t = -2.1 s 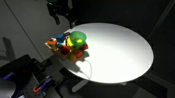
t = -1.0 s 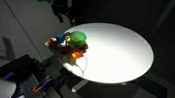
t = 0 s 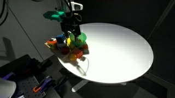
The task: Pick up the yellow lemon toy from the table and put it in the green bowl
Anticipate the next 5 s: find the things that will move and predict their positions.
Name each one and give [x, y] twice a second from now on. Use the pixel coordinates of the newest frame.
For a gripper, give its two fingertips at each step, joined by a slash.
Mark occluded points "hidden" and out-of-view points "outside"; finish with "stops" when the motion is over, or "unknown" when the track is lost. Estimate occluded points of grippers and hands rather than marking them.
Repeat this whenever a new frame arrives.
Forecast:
gripper: [77, 41]/[68, 38] [79, 47]/[69, 44] [80, 49]/[71, 46] [80, 50]/[71, 47] [78, 54]/[69, 51] [77, 56]/[69, 52] [78, 55]/[70, 52] [79, 56]/[70, 52] [79, 57]/[71, 53] [79, 58]/[71, 54] [78, 59]/[70, 55]

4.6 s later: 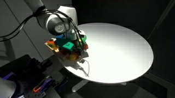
yellow lemon toy: [72, 57] [72, 57] [73, 58] [74, 58] [74, 56] [74, 52] [74, 46] [74, 41] [75, 36] [76, 36] [75, 38]
gripper: [79, 58]/[71, 54] [78, 59]/[70, 55] [77, 60]/[71, 57] [77, 60]/[71, 57] [77, 59]/[71, 56] [77, 54]/[71, 51] [77, 47]/[71, 46] [78, 42]/[71, 40] [78, 37]/[72, 36] [79, 36]/[73, 35] [78, 36]/[71, 35]

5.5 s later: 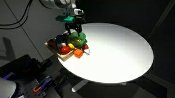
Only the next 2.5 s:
gripper: [79, 36]/[70, 35] [78, 35]/[69, 33] [76, 35]/[67, 33] [71, 36]/[62, 33] [65, 35]/[57, 31] [64, 32]/[56, 29]

